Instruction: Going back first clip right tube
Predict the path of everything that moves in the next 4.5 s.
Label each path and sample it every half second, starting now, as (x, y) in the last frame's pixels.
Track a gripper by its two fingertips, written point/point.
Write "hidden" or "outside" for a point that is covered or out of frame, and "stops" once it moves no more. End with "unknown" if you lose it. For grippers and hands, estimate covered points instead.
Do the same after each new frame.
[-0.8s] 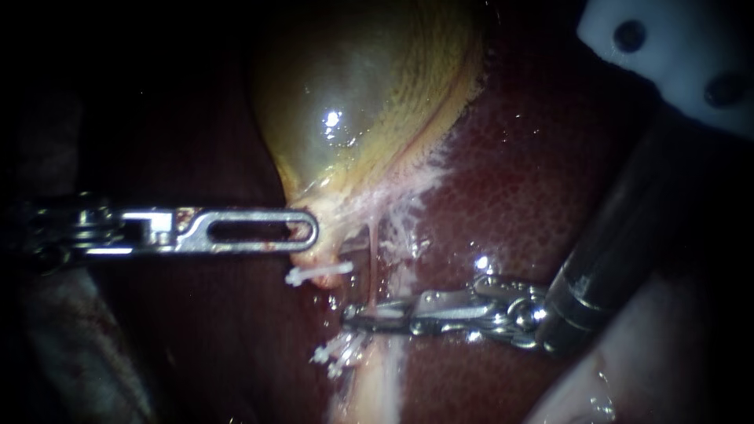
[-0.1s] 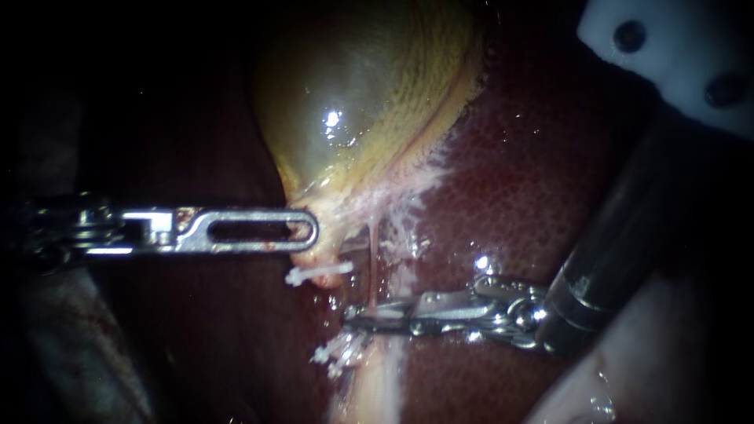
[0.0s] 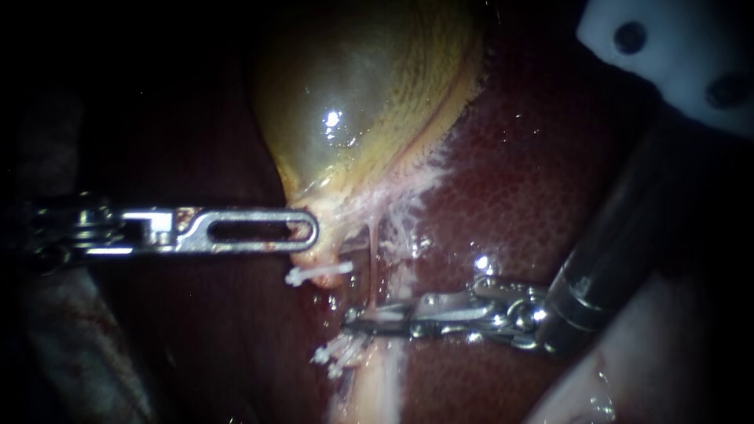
white surgical clip: (379, 318) (380, 317) (380, 316) (379, 316) (380, 316) (384, 315) (392, 313) (396, 312) stops
yellow-green gallbladder: (359, 104) (359, 104) (359, 104) (359, 104) (360, 103) (365, 102) (373, 99) (379, 98) stops
white surgical clip: (319, 273) (319, 273) (319, 273) (319, 273) (320, 272) (330, 268) (352, 267) (368, 270) (375, 267) (377, 267)
left gripper: (318, 227)/(316, 236) (318, 227)/(316, 236) (318, 227)/(316, 236) (318, 227)/(316, 236) (319, 226)/(316, 235) (327, 224)/(325, 232) (350, 223)/(347, 232) (368, 226)/(365, 234) (375, 224)/(372, 232) (377, 224)/(375, 232)
right gripper: (346, 313)/(344, 327) (352, 303)/(346, 332) (369, 284)/(361, 325) (406, 252)/(397, 302) (441, 229)/(432, 286) (455, 221)/(447, 281) stops

